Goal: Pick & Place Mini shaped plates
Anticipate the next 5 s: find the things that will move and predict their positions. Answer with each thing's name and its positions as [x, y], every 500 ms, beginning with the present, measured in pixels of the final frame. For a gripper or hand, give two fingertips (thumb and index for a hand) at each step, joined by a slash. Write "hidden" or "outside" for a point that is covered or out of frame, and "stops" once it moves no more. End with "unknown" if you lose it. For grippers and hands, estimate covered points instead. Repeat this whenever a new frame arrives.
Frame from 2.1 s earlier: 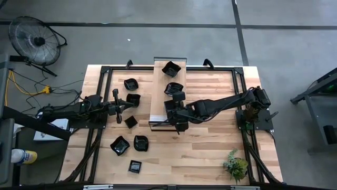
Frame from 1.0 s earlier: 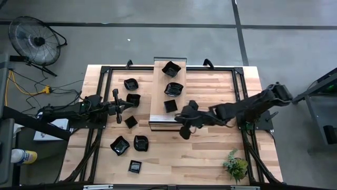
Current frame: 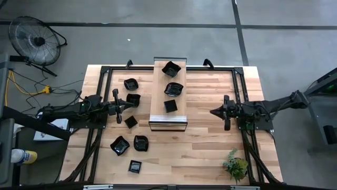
robot's left gripper: [134, 105]/[134, 105] [134, 105]/[134, 105] [134, 105]/[134, 105] [134, 105]/[134, 105] [134, 105]/[134, 105] [134, 104]/[134, 105] [134, 105]/[134, 105] [132, 102]/[132, 103] [129, 94]/[130, 98] [130, 84]/[132, 91] [133, 77]/[135, 84]

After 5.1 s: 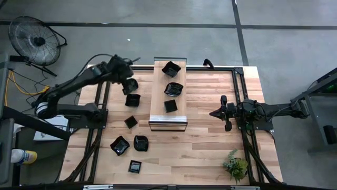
human hand: outside [91, 189]/[88, 184] [93, 189]/[88, 181] [95, 189]/[92, 180] [97, 188]/[94, 180] [98, 187]/[95, 178] [96, 185]/[94, 176] [96, 185]/[93, 176] [96, 185]/[94, 176] [89, 186]/[89, 178] [80, 188]/[82, 181]
robot's left gripper: [131, 76]/[134, 82] [123, 78]/[128, 82] [118, 81]/[124, 82] [123, 84]/[129, 83] [122, 86]/[127, 84] [124, 86]/[129, 84] [123, 85]/[128, 83] [123, 85]/[128, 83] [125, 84]/[127, 84] [126, 84]/[126, 84] [125, 80]/[125, 80]

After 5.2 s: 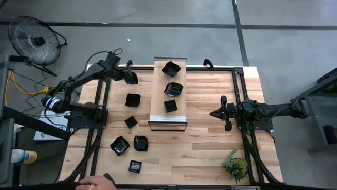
black rounded mini plate: [131, 79] [133, 75] [137, 72] [149, 80] [161, 88] [168, 87] [171, 86] [172, 87] stops
human hand: [77, 188]/[79, 182] [75, 189]/[72, 187] outside outside outside outside outside outside outside outside outside
robot's left gripper: [125, 76]/[125, 76] [126, 72]/[126, 72] [132, 68]/[132, 68] [145, 77]/[145, 77] [159, 80]/[159, 80] [169, 78]/[169, 78] [174, 76]/[174, 76] [176, 78]/[176, 78] [175, 79]/[175, 79] stops

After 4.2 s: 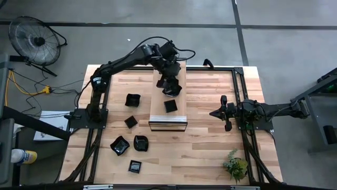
robot's left gripper: [175, 79]/[175, 79] [175, 79]/[174, 80] [174, 78]/[174, 80] [174, 75]/[173, 77] [163, 77]/[162, 79] [142, 78]/[142, 80] [124, 93]/[125, 95] [131, 102]/[131, 104] [131, 97]/[131, 99] [134, 100]/[134, 102] [135, 94]/[134, 99]

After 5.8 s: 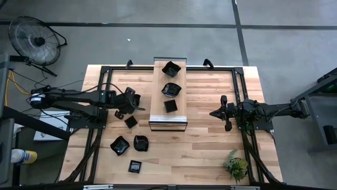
black flared square mini plate: [133, 100] [133, 100] [133, 100] [133, 100] [133, 100] [133, 100] [134, 99] [134, 87] [137, 69] [151, 58] [165, 59]
robot's left gripper: [136, 99]/[132, 106] [136, 98]/[134, 105] [135, 101]/[133, 108] [134, 102]/[132, 109] [134, 103]/[133, 108] [133, 105]/[133, 106] [133, 105]/[133, 105] [133, 93]/[133, 93] [135, 76]/[135, 76] [146, 64]/[146, 64] [160, 65]/[160, 65]

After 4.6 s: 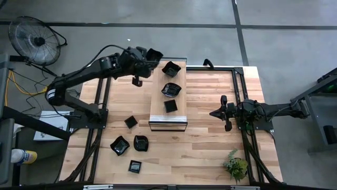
black flared square mini plate: [154, 56] [166, 59] [169, 62] [171, 65] stops
robot's left gripper: [150, 64]/[150, 64] [161, 65]/[161, 65] [164, 68]/[164, 68] [167, 69]/[167, 69] [167, 70]/[167, 70] [168, 72]/[168, 72] [168, 72]/[168, 73] [168, 72]/[167, 72] [168, 69]/[167, 73] [153, 72]/[153, 77] [135, 95]/[136, 99]

